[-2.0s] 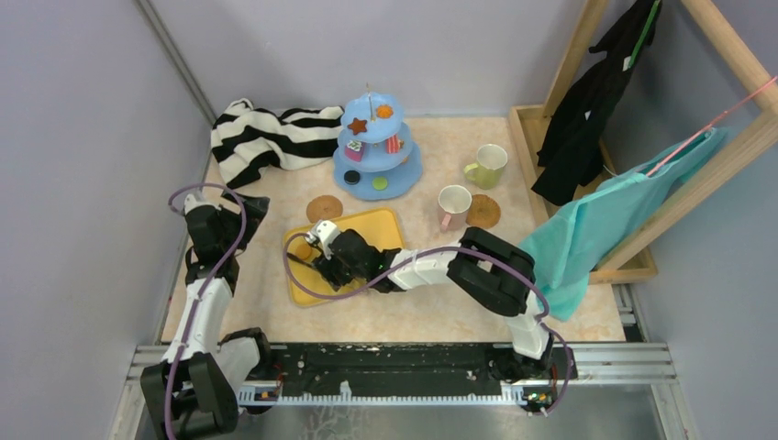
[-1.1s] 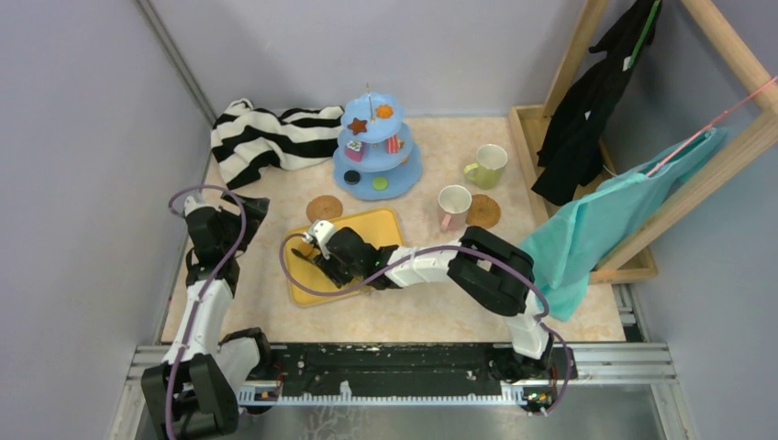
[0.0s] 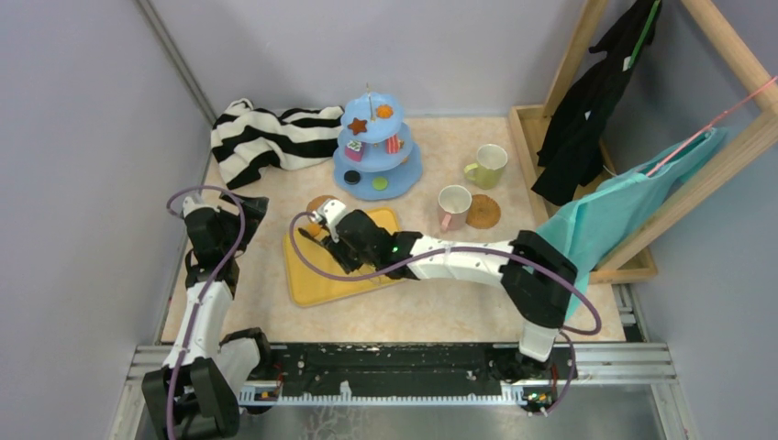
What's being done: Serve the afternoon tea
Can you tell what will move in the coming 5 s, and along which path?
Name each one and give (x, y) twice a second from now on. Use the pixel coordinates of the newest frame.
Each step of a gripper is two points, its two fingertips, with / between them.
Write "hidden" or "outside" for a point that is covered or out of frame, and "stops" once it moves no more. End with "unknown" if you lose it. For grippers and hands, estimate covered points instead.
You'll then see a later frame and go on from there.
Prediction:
black-tipped metal tongs: (339, 252) (380, 189) (402, 162) (397, 155) (394, 155) (392, 154) (365, 167) (335, 180) stops
round orange biscuit: (314, 227) (359, 155) (387, 128) (382, 124) (381, 127) stops
robot's right gripper: (336, 255)/(345, 245) (377, 180)/(390, 174) (395, 159)/(409, 155) (388, 157)/(401, 153) (385, 152)/(399, 148) (386, 153)/(402, 148) (385, 151)/(400, 147) (390, 170)/(404, 165) (377, 201)/(391, 195) (349, 207)/(362, 196) (321, 193)/(335, 172)

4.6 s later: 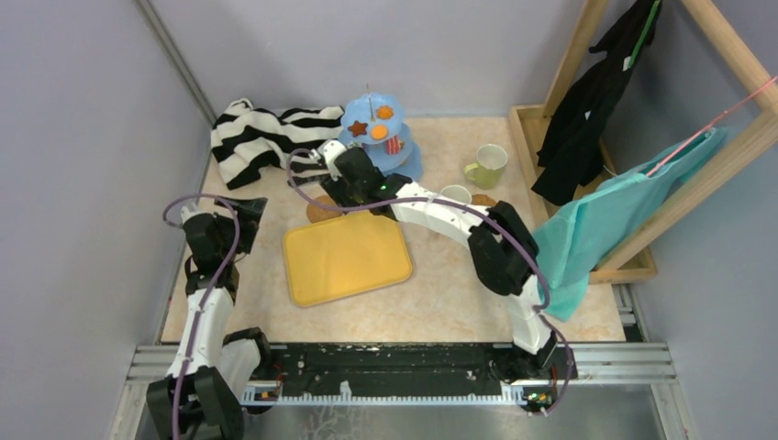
robot's right gripper: (338, 200)/(352, 187) (320, 196)/(334, 172) (317, 195)/(329, 169) (316, 192)/(327, 167) (318, 190)/(326, 170) (320, 184)/(324, 173) (318, 180)/(320, 175) (318, 178)/(319, 177) (318, 179)/(318, 178) (318, 185)/(318, 185) (320, 188)/(320, 187)

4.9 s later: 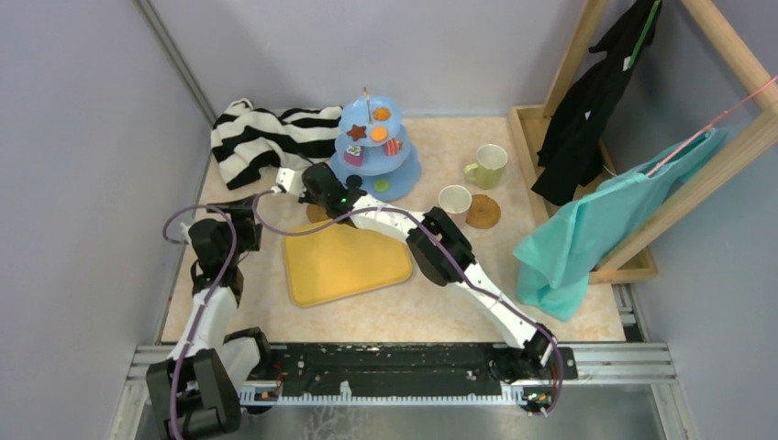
yellow tray: (348, 255) (348, 255) (348, 255) (348, 256) (348, 256) (348, 256) (348, 256) (348, 256) (338, 261) (316, 268) (293, 273)
black-tipped metal tongs: (328, 190) (331, 192) (334, 220) (336, 255) (337, 265) (337, 265) (337, 264) (337, 264) (326, 268) (304, 274) (281, 279)
robot's left gripper: (260, 222)/(257, 195) (255, 225)/(253, 199) (252, 236)/(252, 208) (254, 240)/(256, 212) (259, 246)/(261, 218) (259, 245)/(263, 218) (268, 236)/(281, 214) (272, 234)/(288, 214) (269, 232)/(286, 212) (268, 232)/(284, 212) (261, 225)/(277, 204)
robot's right gripper: (318, 187)/(318, 186) (323, 185)/(323, 184) (318, 219)/(318, 218) (332, 267)/(332, 267) (328, 272)/(332, 266) (336, 249)/(344, 241) (397, 216)/(397, 216) (408, 229)/(409, 229) (398, 238)/(398, 238) (379, 259)/(380, 258) (348, 272)/(349, 272)

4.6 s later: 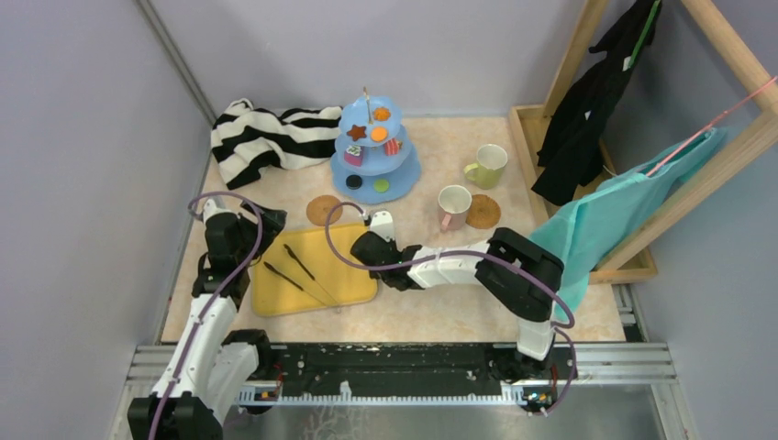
yellow tray: (312, 269) (290, 274) (267, 279) (257, 280) stops
black-tipped metal tongs: (300, 275) (278, 280) (256, 284) (245, 286) stops
round brown coaster: (325, 210) (325, 210) (325, 210) (325, 210) (325, 210) (325, 210) (325, 210) (326, 211) (336, 218) (353, 229) (372, 231)
robot's left gripper: (267, 232)/(283, 212) (260, 224)/(276, 203) (257, 227)/(273, 205) (254, 223)/(271, 200) (288, 212)/(306, 192) (303, 210)/(323, 196) (312, 207)/(323, 200) (318, 207)/(326, 202) (328, 216)/(335, 212) (346, 229)/(354, 225) (365, 229)/(373, 226)
robot's right gripper: (376, 261)/(377, 261) (346, 273)/(347, 272) (327, 280)/(328, 280) (320, 280)/(321, 280) (350, 239)/(352, 238) (369, 224)/(371, 223) (372, 220)/(373, 220) (373, 214)/(373, 214) (381, 214)/(382, 214) (403, 204)/(405, 204) (430, 208)/(440, 208)

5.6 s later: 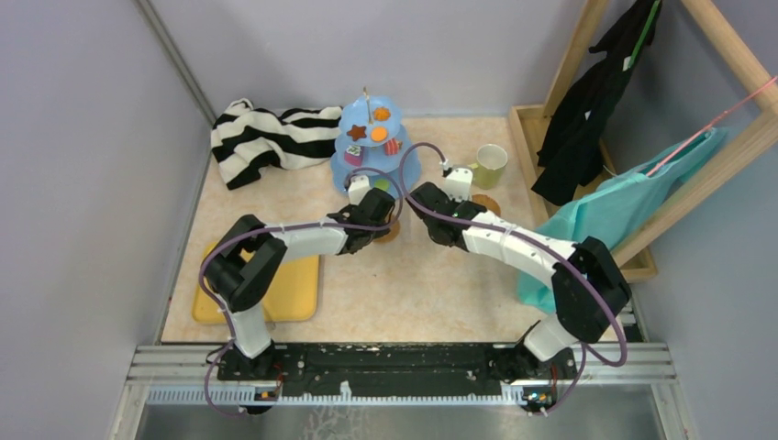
robot's left gripper: (375, 227)/(383, 225) (378, 229)/(387, 226) (371, 233)/(390, 228) (364, 229)/(386, 223) (341, 212)/(363, 202) (315, 225)/(336, 214) (305, 228)/(327, 217) stops
robot's right gripper: (445, 219)/(453, 220) (449, 220)/(457, 222) (449, 222)/(457, 224) (449, 222)/(454, 223) (449, 223)/(454, 224) (426, 233)/(432, 232) (390, 232)/(395, 231) (381, 235)/(386, 234) (375, 237)/(380, 235) stops

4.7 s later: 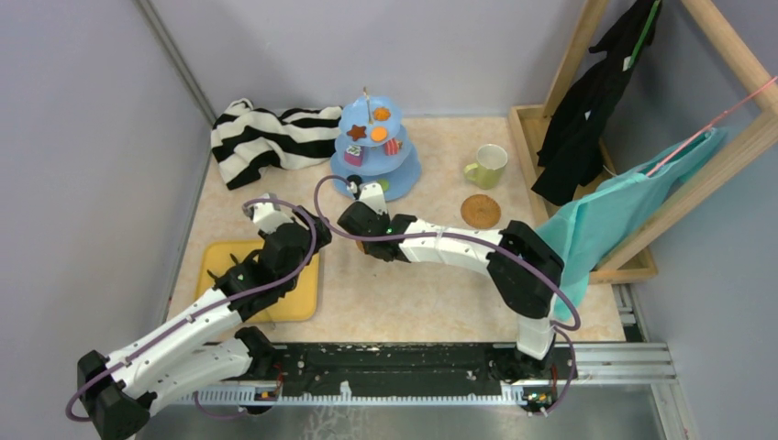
round brown coaster: (481, 212) (481, 212) (481, 212) (481, 212) (481, 212) (481, 212) (481, 212) (481, 212) (481, 212) (478, 213) (461, 216)
robot's right gripper: (374, 239)/(378, 238) (373, 239)/(378, 238) (373, 240)/(378, 238) (373, 240)/(378, 239) (376, 247)/(387, 244) (372, 243)/(388, 239) (387, 233)/(404, 230) (468, 214)/(470, 214) (479, 209)/(479, 209) (484, 208)/(484, 209) (473, 209)/(474, 209)

